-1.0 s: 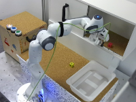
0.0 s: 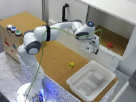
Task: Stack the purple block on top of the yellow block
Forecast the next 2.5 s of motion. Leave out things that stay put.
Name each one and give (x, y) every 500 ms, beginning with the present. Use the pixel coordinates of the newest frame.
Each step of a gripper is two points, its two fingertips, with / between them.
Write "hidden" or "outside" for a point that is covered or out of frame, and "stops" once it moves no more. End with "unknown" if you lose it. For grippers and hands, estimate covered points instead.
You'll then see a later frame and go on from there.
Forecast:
gripper: (90, 47)/(87, 46) (82, 53)/(79, 52) (77, 55)/(75, 54) (75, 57)/(72, 56) (73, 60)/(71, 59) (73, 60)/(71, 59)

